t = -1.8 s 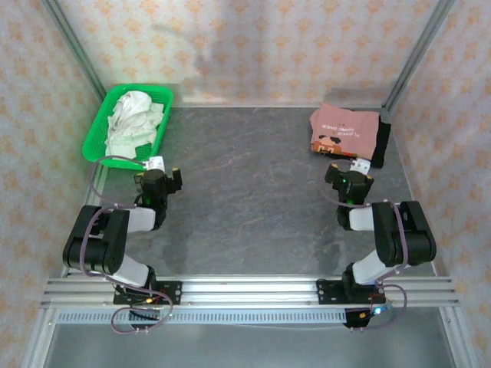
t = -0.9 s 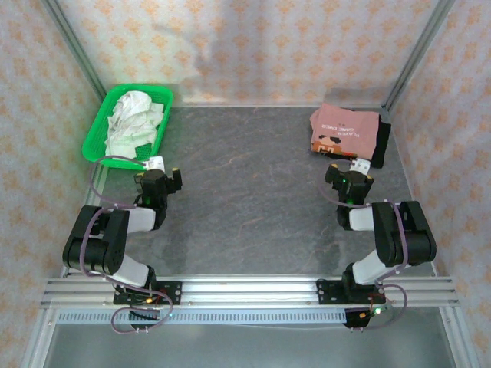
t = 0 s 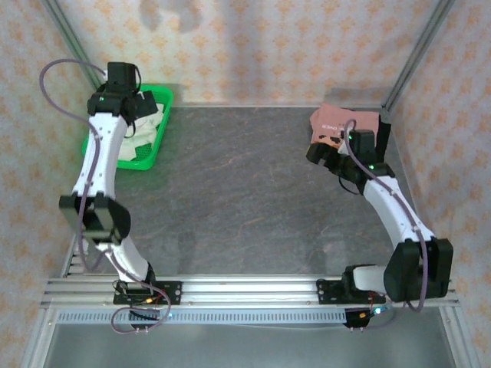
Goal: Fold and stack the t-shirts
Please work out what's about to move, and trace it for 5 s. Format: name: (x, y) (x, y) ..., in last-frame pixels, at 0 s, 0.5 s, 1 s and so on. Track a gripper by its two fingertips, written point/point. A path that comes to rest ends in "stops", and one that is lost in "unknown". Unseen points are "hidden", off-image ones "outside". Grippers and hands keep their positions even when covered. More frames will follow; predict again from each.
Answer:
white t-shirt: (133, 124) (133, 124) (134, 124) (132, 119) (126, 107) (166, 86) (202, 85) (225, 165) (229, 186) stops
robot's left gripper: (114, 114)/(145, 105) (120, 134)/(143, 127) (119, 139)/(136, 133) (136, 136)/(136, 136) (118, 60)/(118, 60) (154, 9)/(154, 9) outside (202, 118)/(203, 118) (183, 158)/(183, 158) (178, 160)/(192, 146) (175, 179)/(192, 167)
robot's right gripper: (311, 153)/(333, 164) (260, 149)/(282, 158) (252, 154)/(273, 164) (252, 150)/(274, 160) (248, 146)/(269, 156) (254, 133)/(274, 144) (275, 118)/(294, 131) (283, 144)/(303, 158) (272, 196)/(290, 200) (272, 223)/(288, 224) (281, 226)/(284, 226)

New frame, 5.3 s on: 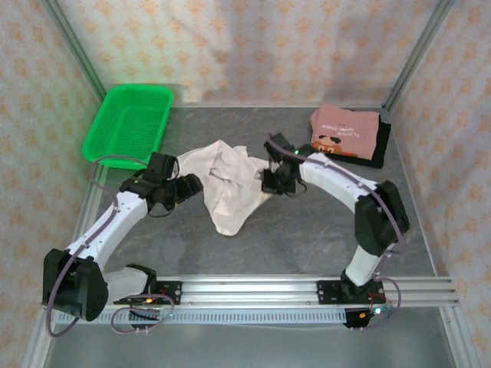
white t-shirt: (224, 182) (227, 168) (231, 159) (236, 161) (239, 163) (238, 159) (232, 153) (226, 156) (260, 176) (274, 185) (273, 185)
robot's left gripper: (181, 198)/(198, 187) (186, 168)/(205, 160) (202, 196)/(222, 190) (226, 185)/(243, 178) (245, 198)/(264, 199) (255, 191)/(264, 191) (212, 138)/(212, 138) (230, 117)/(231, 118) (261, 179)/(276, 185) (233, 202)/(249, 201) (236, 216)/(248, 214)
robot's right gripper: (269, 192)/(269, 192) (253, 139)/(253, 139) (248, 103)/(248, 103) (243, 93)/(243, 93) (254, 89)/(254, 89) (253, 90)/(253, 90) (267, 85)/(267, 85) (310, 104)/(310, 104) (346, 161)/(346, 161) (346, 156)/(346, 156) (344, 160)/(344, 160)

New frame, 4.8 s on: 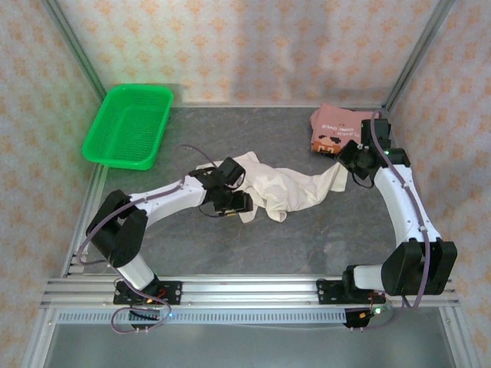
white t-shirt: (273, 185) (273, 186) (273, 186) (265, 177) (254, 156) (278, 166) (285, 190) (282, 200) stops
robot's left gripper: (236, 211)/(249, 209) (237, 220)/(248, 218) (246, 218)/(248, 217) (215, 162)/(215, 162) (161, 121)/(161, 121) (221, 198)/(221, 198) (242, 192)/(259, 189) (259, 144)/(274, 144) (246, 149)/(261, 150) (250, 145)/(265, 145) (259, 149)/(265, 150)
robot's right gripper: (344, 159)/(344, 159) (344, 162)/(344, 162) (342, 165)/(342, 165) (338, 152)/(338, 152) (336, 66)/(336, 66) (367, 115)/(367, 115) (382, 157)/(382, 157) (361, 156)/(361, 156) (344, 164)/(344, 164) (340, 171)/(340, 171) (337, 174)/(337, 174)

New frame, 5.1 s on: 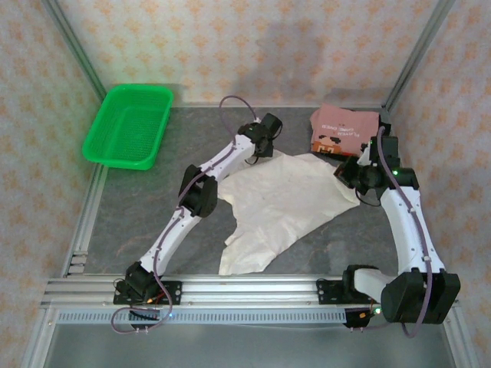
white t-shirt: (282, 201) (258, 206) (254, 212) (253, 212) (252, 212) (253, 194) (254, 165) (256, 135) (237, 123) (223, 127) (239, 120)
robot's left gripper: (257, 150)/(259, 150) (204, 175)/(204, 175) (189, 189)/(204, 185) (184, 173)/(199, 168) (181, 185)/(194, 181) (186, 182)/(193, 179) (190, 153)/(191, 153) (163, 84)/(163, 84) (115, 63)/(116, 63) (116, 71)/(116, 71) (111, 58)/(111, 58)
robot's right gripper: (337, 174)/(337, 174) (331, 169)/(331, 169) (313, 166)/(313, 166) (315, 167)/(315, 167) (316, 166)/(316, 166) (316, 167)/(316, 167) (318, 135)/(318, 135) (343, 63)/(343, 63) (363, 58)/(363, 58) (374, 79)/(374, 79) (385, 59)/(385, 59)

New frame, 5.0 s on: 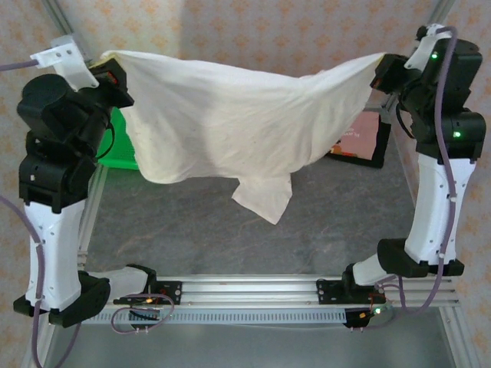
white t-shirt: (239, 120) (234, 102) (234, 124) (232, 118) (239, 120) (238, 150) (233, 183) (232, 189) (232, 188) (232, 193) (232, 201)
robot's left gripper: (111, 59)/(112, 59) (51, 33)/(51, 33) (42, 28)/(43, 28) (65, 57)/(65, 57) (48, 57)/(48, 57) (59, 73)/(59, 73) (135, 126)/(135, 126) (152, 140)/(152, 140) (149, 138)/(149, 138) (142, 142)/(142, 142) (141, 154)/(141, 154)
robot's right gripper: (384, 60)/(384, 60) (444, 26)/(444, 26) (438, 44)/(438, 44) (426, 64)/(426, 64) (452, 57)/(452, 57) (436, 62)/(436, 62) (357, 119)/(357, 119) (324, 124)/(324, 124) (324, 120)/(324, 120) (332, 141)/(332, 141) (331, 161)/(331, 161)

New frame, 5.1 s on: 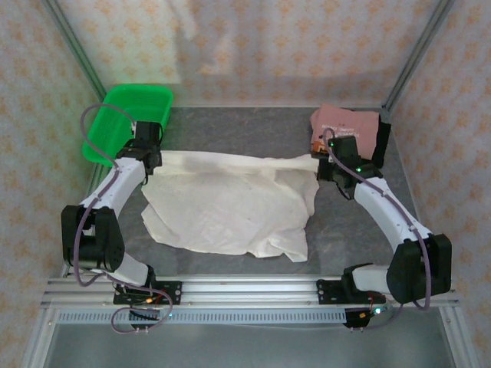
white t-shirt: (232, 202) (229, 207) (227, 210) (227, 211) (226, 213) (226, 213) (226, 213) (229, 213) (229, 214) (230, 215) (237, 212)
robot's left gripper: (140, 155)/(140, 155) (136, 160)/(136, 160) (133, 162)/(133, 161) (132, 170)/(132, 170) (120, 178)/(135, 175) (119, 171)/(140, 164) (138, 204)/(154, 195) (145, 230)/(155, 223) (145, 233)/(154, 224) (138, 245)/(151, 229) (123, 196)/(143, 180)
robot's right gripper: (328, 167)/(328, 167) (312, 187)/(312, 187) (305, 203)/(305, 203) (304, 213)/(304, 213) (293, 215)/(307, 219) (303, 185)/(318, 193) (295, 189)/(305, 195) (311, 190)/(311, 190) (325, 180)/(328, 182) (297, 192)/(306, 198) (324, 188)/(324, 188)

